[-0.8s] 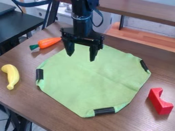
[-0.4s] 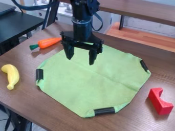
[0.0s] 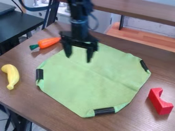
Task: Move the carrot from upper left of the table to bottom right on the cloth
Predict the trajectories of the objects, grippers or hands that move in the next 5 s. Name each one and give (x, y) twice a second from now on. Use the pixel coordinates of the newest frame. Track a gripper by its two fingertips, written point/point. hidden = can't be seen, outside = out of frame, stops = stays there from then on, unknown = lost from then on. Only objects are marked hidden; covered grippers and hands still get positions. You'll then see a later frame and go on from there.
orange toy carrot: (46, 43) (46, 43) (46, 43) (46, 43) (46, 43) (46, 44) (48, 45) (59, 55) (81, 75) (93, 87) (93, 89)
black robot gripper: (68, 57)/(88, 62) (58, 50)/(75, 55) (47, 43)/(62, 48) (39, 37)/(51, 43) (38, 38)/(50, 43) (42, 42)/(52, 47) (45, 44)/(53, 49) (58, 53)/(66, 58) (81, 74)/(88, 80) (91, 82)/(98, 90) (87, 76)/(97, 87)

